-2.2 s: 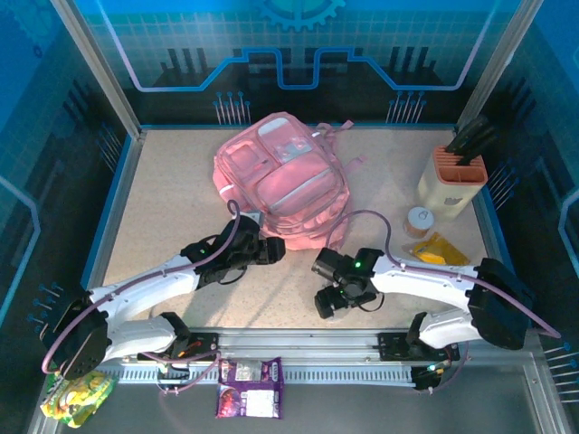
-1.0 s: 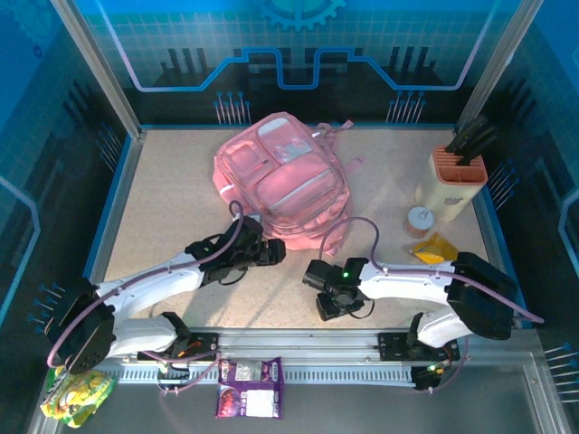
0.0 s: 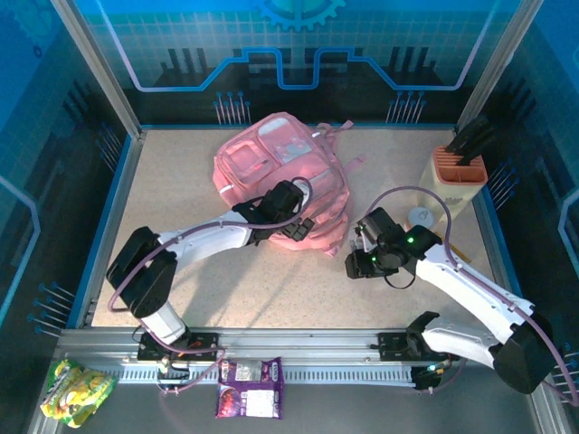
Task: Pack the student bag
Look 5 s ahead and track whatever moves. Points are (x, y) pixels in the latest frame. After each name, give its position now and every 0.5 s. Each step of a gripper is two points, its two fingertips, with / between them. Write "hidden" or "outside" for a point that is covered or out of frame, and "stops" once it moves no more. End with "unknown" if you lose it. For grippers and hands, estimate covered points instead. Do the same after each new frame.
small clear plastic case: (359, 245) (353, 241) (348, 236) (346, 235) (343, 226) (337, 196) (328, 194) (327, 196) hidden hidden hidden
robot's left gripper: (279, 203)/(304, 222) (280, 187)/(298, 200) (280, 183)/(301, 201) (285, 181)/(297, 192) (292, 179)/(292, 179) (308, 185)/(309, 185) (311, 187)/(313, 187) (310, 187)/(311, 187) stops
robot's right gripper: (351, 270)/(367, 268) (345, 268)/(360, 266) (340, 263)/(355, 261) (341, 263)/(355, 261) (338, 257)/(353, 255) (329, 222)/(344, 221) (318, 194)/(333, 196) (318, 196)/(329, 198) (306, 196)/(311, 198) (315, 203)/(316, 203) (303, 200)/(305, 201)

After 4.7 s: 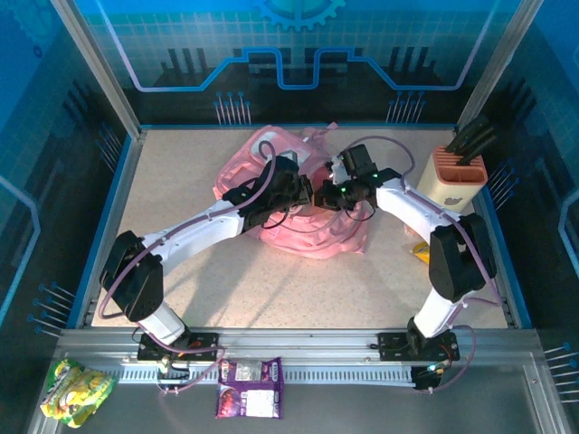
robot's left gripper: (308, 187)/(309, 187) (308, 186)/(309, 186) (284, 209)/(299, 200) (282, 219)/(288, 212) (297, 210)/(297, 209) stops
robot's right gripper: (314, 204)/(314, 204) (310, 203)/(313, 204) (332, 210)/(339, 211) (320, 225)/(332, 224) (315, 234)/(332, 231) (304, 235)/(326, 232) (304, 229)/(320, 231) (313, 222)/(327, 226) (312, 221)/(324, 222) stops

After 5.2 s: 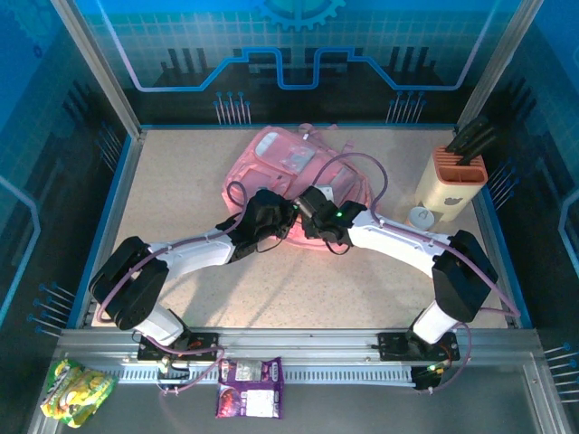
pink backpack: (296, 186) (295, 186) (292, 186) (286, 190) (283, 194) (292, 199) (291, 200) (292, 198) stops
robot's left gripper: (300, 209)/(300, 208) (299, 208)/(299, 208) (296, 208)/(297, 207) (293, 207)/(293, 206) (268, 206)/(268, 206) (248, 200)/(259, 190) (256, 230)/(264, 217) (251, 213)/(251, 213) (231, 198)/(243, 185) (255, 214)/(261, 202) (247, 200)/(247, 200)
robot's right gripper: (315, 222)/(321, 222) (314, 223)/(322, 221) (315, 222)/(321, 221) (320, 221)/(321, 220) (324, 217)/(324, 217) (281, 236)/(282, 236) (280, 237)/(281, 236) (289, 234)/(290, 234) (302, 230)/(302, 230) (300, 236)/(301, 235) (308, 216)/(311, 215)

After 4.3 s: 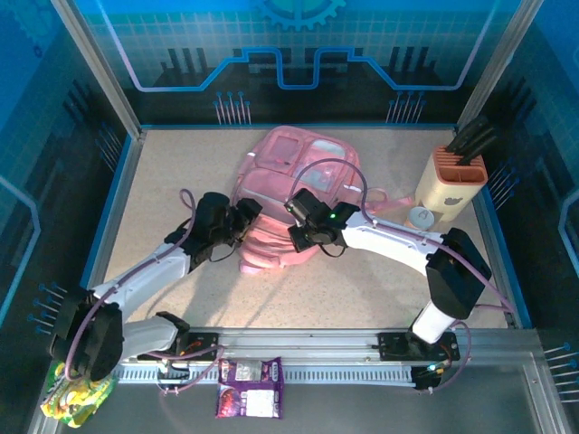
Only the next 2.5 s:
robot's left gripper: (248, 227)/(259, 209) (253, 205)/(253, 205) (229, 208)/(248, 191) (164, 224)/(195, 213) (181, 208)/(212, 204) (181, 205)/(212, 201)
robot's right gripper: (300, 236)/(301, 235) (305, 227)/(305, 227) (312, 210)/(338, 201) (401, 205)/(435, 210) (380, 206)/(411, 201) (371, 204)/(401, 199)

